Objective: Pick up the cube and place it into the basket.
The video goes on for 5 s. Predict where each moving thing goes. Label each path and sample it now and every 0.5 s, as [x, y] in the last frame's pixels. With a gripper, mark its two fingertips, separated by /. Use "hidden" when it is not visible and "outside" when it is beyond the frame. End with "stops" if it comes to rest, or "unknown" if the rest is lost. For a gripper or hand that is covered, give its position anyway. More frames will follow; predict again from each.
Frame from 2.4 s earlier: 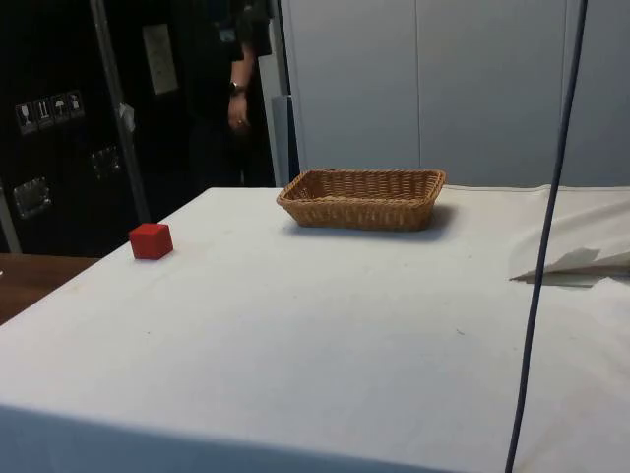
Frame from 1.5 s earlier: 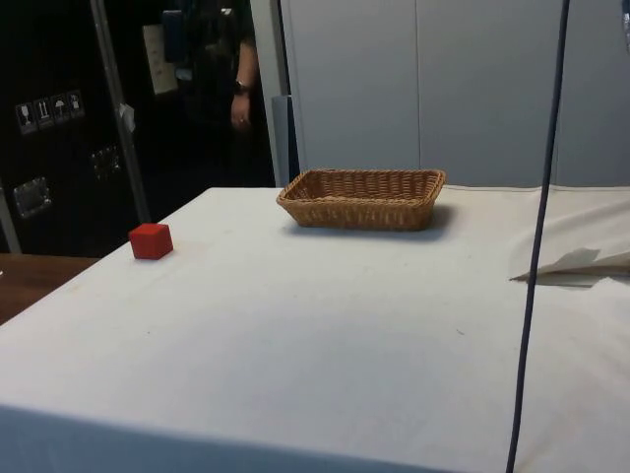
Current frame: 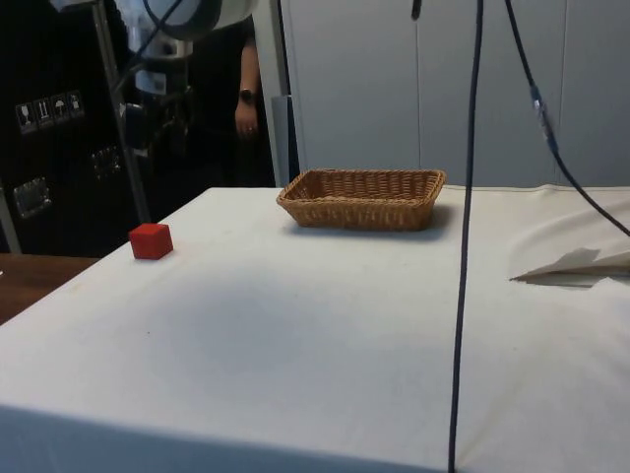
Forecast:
red cube: [151, 241] [151, 241] [151, 241] [151, 241] [151, 241] [151, 241] [151, 241] [151, 241] [153, 228] [159, 209] [167, 190]
robot gripper: [144, 165]/[179, 156] [141, 181]/[178, 170] [137, 197]/[176, 184] [130, 206]/[169, 195] [126, 217]/[165, 206] [129, 234]/[165, 220] [132, 243]/[168, 227] [138, 247]/[165, 233] [143, 236]/[165, 222] [148, 215]/[171, 203] [156, 195]/[179, 185]

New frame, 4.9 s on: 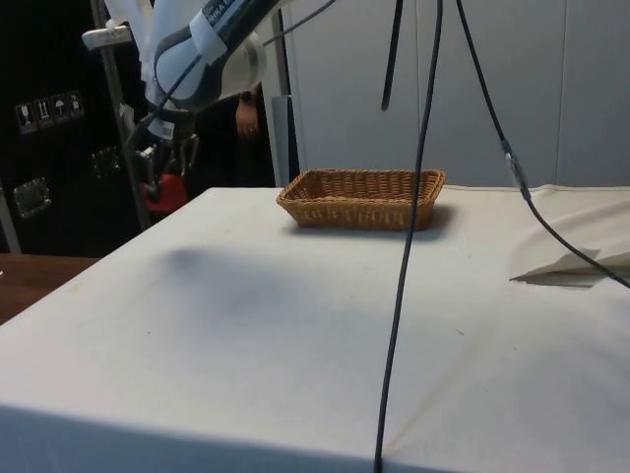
red cube: [165, 194] [178, 182] [196, 176] [222, 167] [250, 155] [280, 146] [315, 143] [340, 154] [355, 167] [362, 177] [362, 184]
robot gripper: [154, 198]/[177, 189] [167, 188]/[189, 178] [186, 181]/[207, 172] [212, 171]/[232, 163] [241, 160]/[259, 151] [271, 151]/[288, 142] [308, 150]/[323, 140] [332, 161]/[348, 150] [349, 174]/[363, 161] [356, 183]/[370, 170] [353, 186]/[369, 173]

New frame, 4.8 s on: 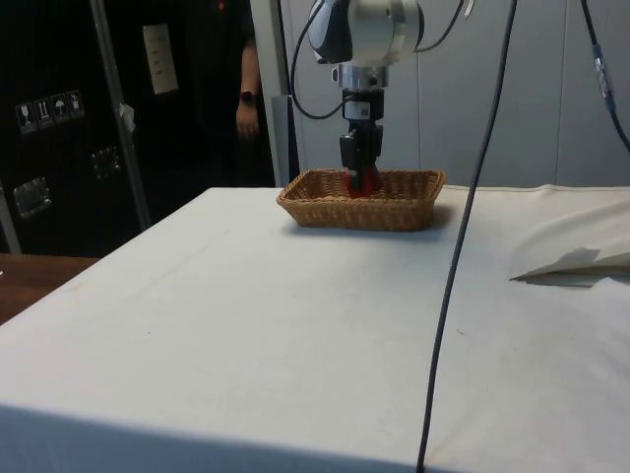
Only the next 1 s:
red cube: [361, 181] [363, 188] [364, 194]
robot gripper: [355, 188]/[370, 174] [348, 183]/[367, 171] [342, 177]/[363, 168]

